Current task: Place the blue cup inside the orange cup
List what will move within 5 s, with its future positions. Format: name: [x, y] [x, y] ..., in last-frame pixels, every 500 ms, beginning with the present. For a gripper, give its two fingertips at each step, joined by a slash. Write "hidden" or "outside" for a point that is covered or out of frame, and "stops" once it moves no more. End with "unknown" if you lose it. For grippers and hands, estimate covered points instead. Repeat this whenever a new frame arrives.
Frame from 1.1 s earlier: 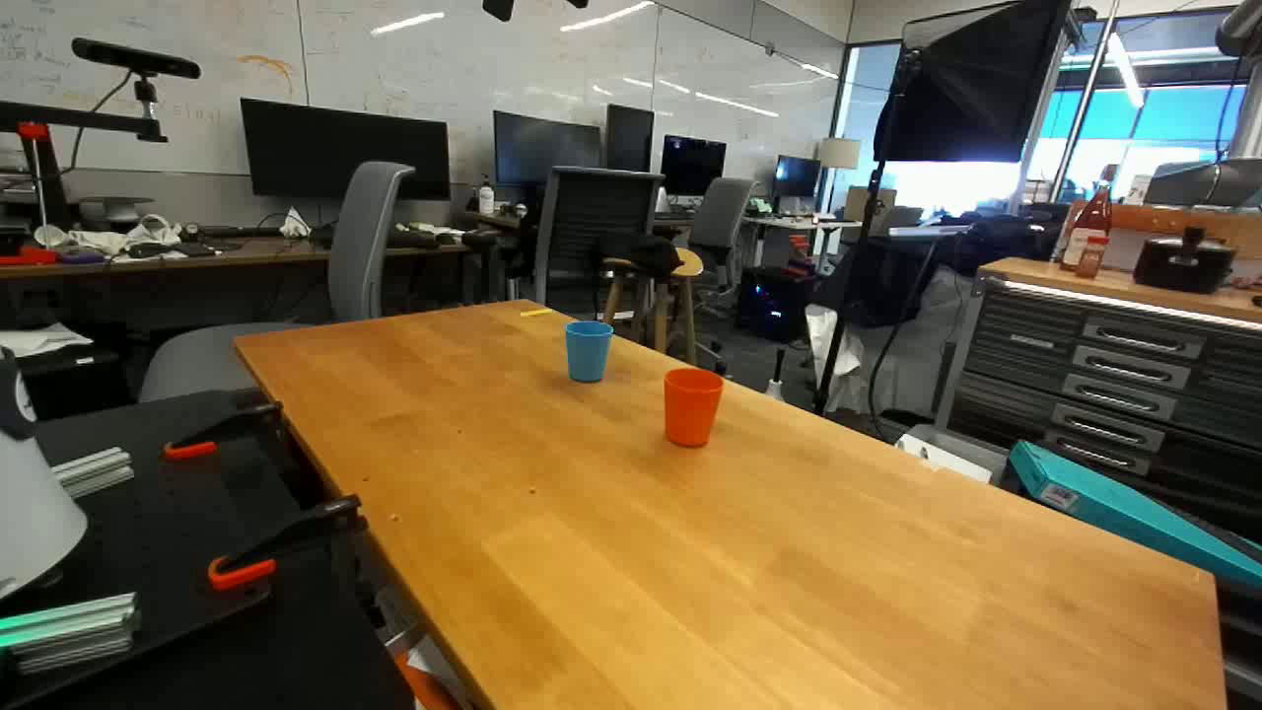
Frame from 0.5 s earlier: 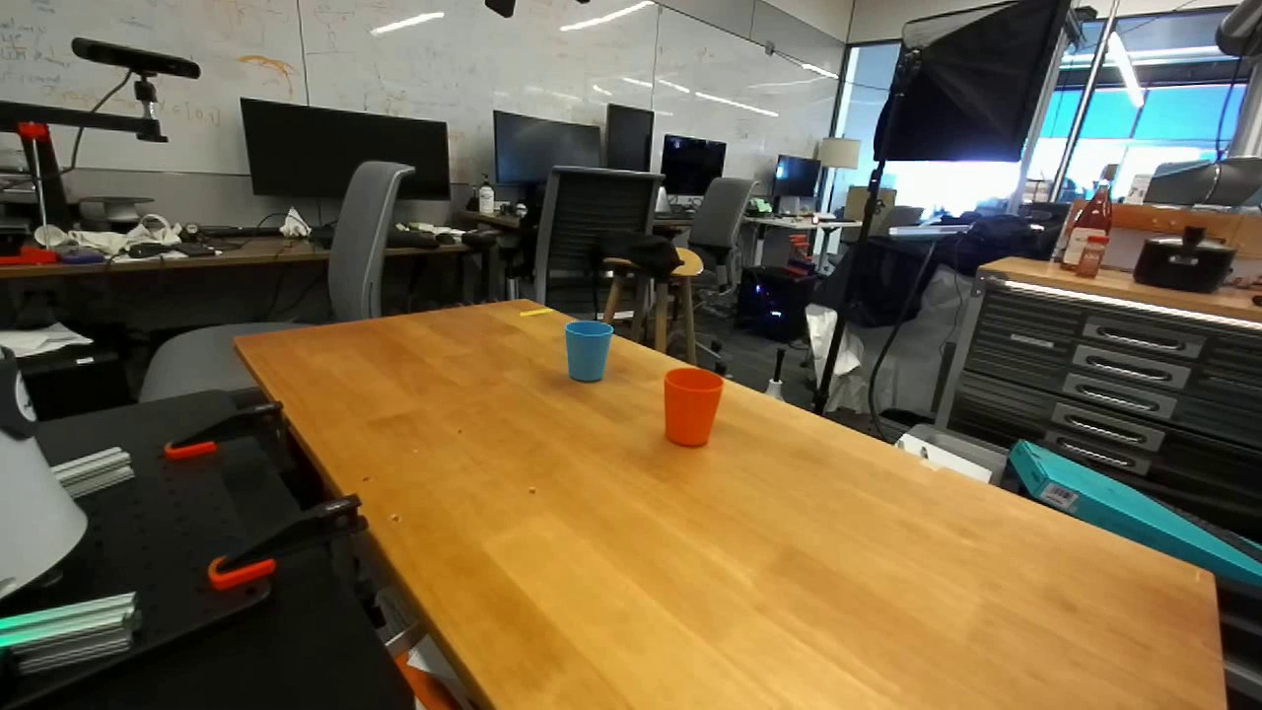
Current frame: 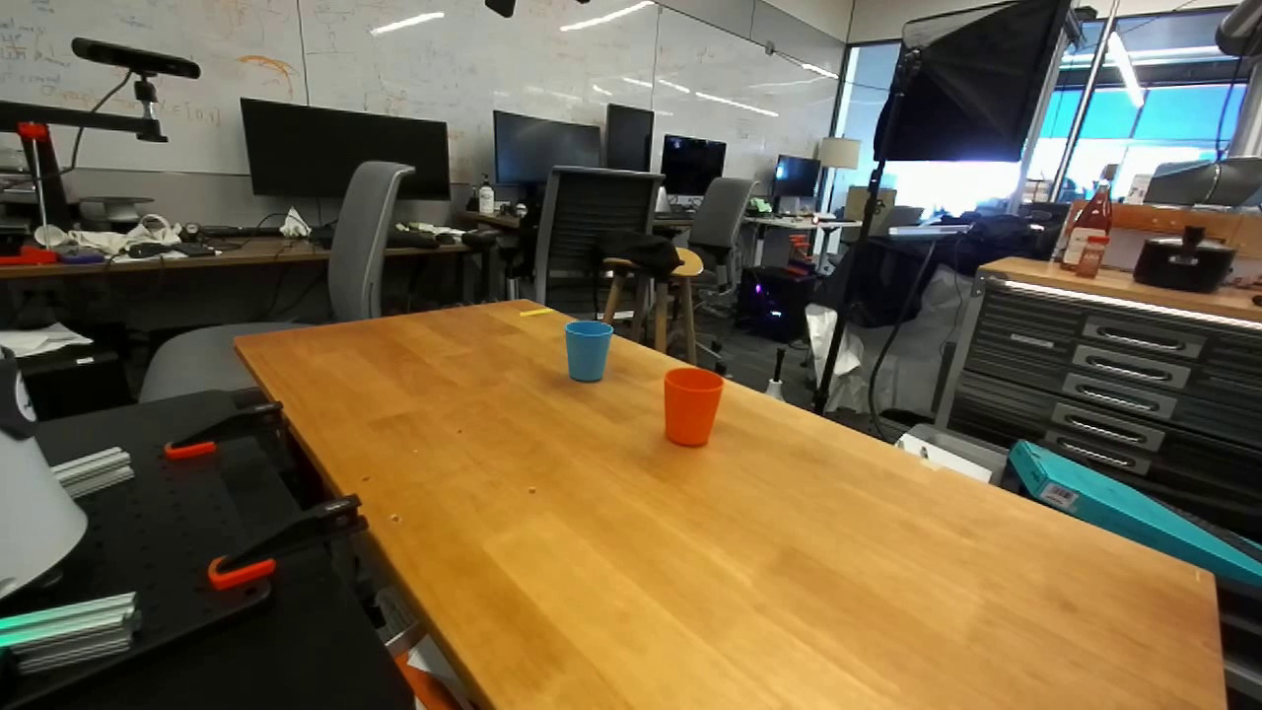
blue cup: [588, 351] [588, 351] [588, 351] [588, 351] [588, 351] [589, 353] [591, 356] [593, 360] [596, 358] [625, 331] [655, 327]
gripper: outside/[502, 12] [578, 8]/[506, 23] [624, 179]/[556, 176] [601, 291]/[547, 279] [598, 322]/[554, 309] [622, 319]/[583, 307] [634, 367]/[596, 353] [615, 389]/[595, 382] [613, 380]/[611, 379] [642, 356]/[640, 355] [695, 336]/[693, 335]

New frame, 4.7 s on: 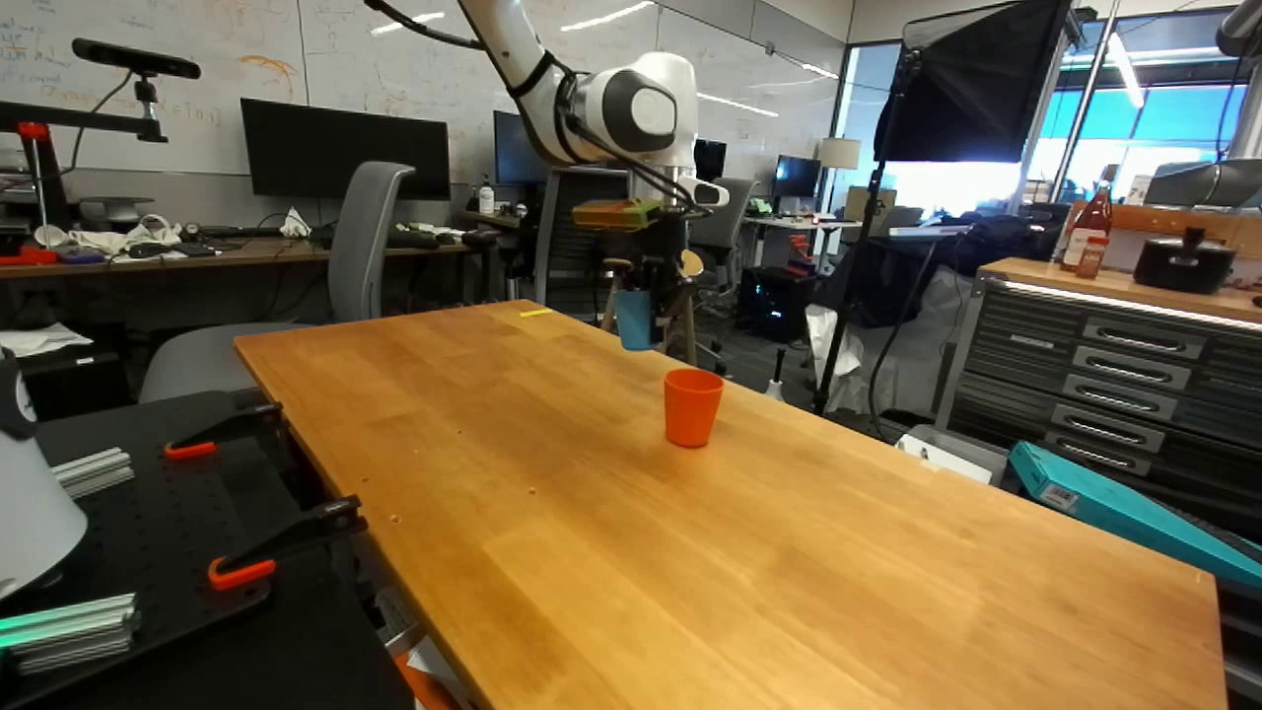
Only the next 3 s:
blue cup: [637, 319] [664, 331] [691, 342] [693, 363] [693, 375] [694, 381] [696, 388]
gripper: [657, 343]/[655, 342] [715, 340]/[713, 339] [719, 369]/[716, 369] [705, 385]/[702, 384] [732, 371]/[707, 364] [736, 339]/[686, 326] [722, 294]/[669, 283]

